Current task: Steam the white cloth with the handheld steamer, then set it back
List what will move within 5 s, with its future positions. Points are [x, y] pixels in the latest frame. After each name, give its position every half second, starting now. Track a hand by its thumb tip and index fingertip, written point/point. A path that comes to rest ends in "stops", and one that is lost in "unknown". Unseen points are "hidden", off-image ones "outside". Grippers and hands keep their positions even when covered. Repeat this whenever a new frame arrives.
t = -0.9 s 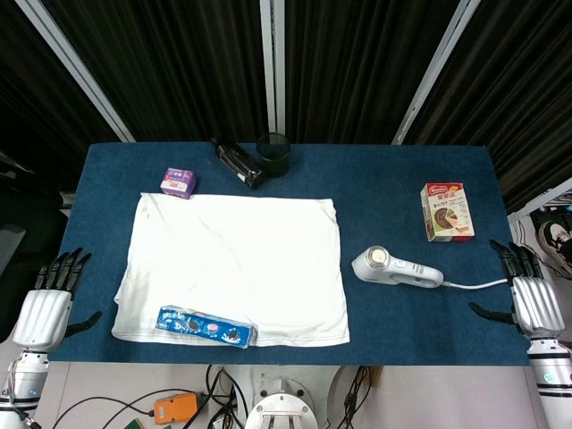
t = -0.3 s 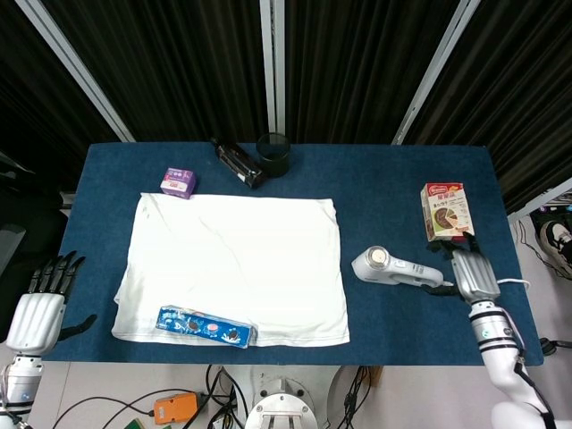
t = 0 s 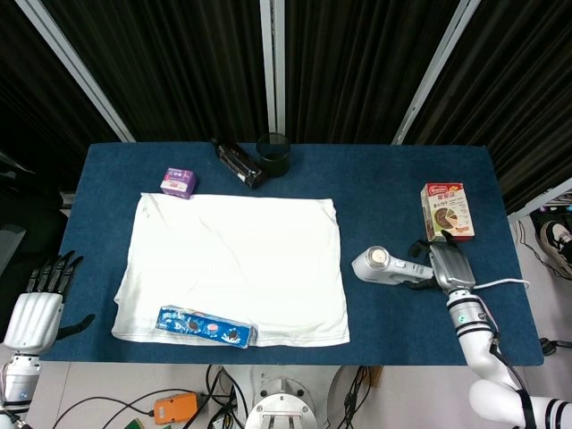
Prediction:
white handheld steamer: [395, 269] [395, 269] [395, 269] [395, 270] [395, 270] [386, 266] [366, 248] [351, 237] [323, 244] [304, 258] [297, 289]
left robot hand: [95, 315]/[83, 256] [95, 314]/[84, 255] [94, 314]/[82, 255] [96, 312]/[85, 254] [96, 311]/[85, 253] [96, 308]/[86, 251] [131, 283]/[139, 242] [184, 285]/[199, 259] [192, 287]/[207, 263] [198, 286]/[213, 263] [201, 282]/[215, 260]
right robot hand: [405, 283]/[409, 252] [399, 285]/[404, 257] [396, 287]/[402, 260] [394, 292]/[402, 262] [392, 290]/[401, 262] [384, 281]/[391, 256] [368, 260]/[371, 234] [351, 248]/[355, 223] [324, 255]/[326, 231] [307, 268]/[307, 244] [303, 297]/[299, 274]

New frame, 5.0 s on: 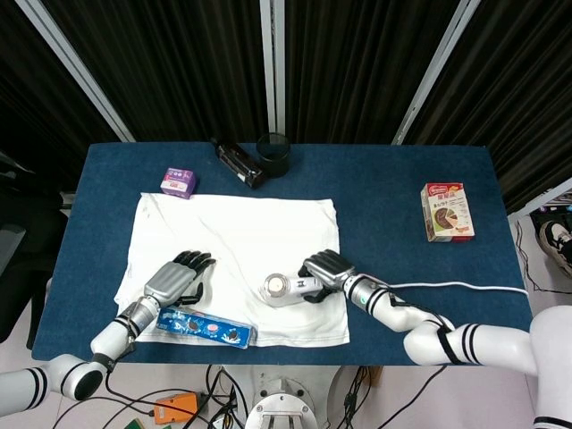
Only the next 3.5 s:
white handheld steamer: [297, 289] [307, 268] [308, 246] [321, 283] [344, 288] [375, 259] [384, 251] [383, 249]
left robot hand: [201, 282]/[215, 260] [203, 282]/[218, 259] [203, 283]/[218, 260] [203, 283]/[219, 260] [193, 273]/[208, 248] [160, 257]/[171, 229] [125, 252]/[132, 221] [113, 251]/[117, 218]
right robot hand: [303, 297]/[299, 274] [311, 278]/[309, 255] [310, 256]/[311, 234] [326, 293]/[324, 270] [349, 300]/[348, 276] [379, 278]/[380, 249] [400, 277]/[397, 230] [412, 274]/[408, 214]

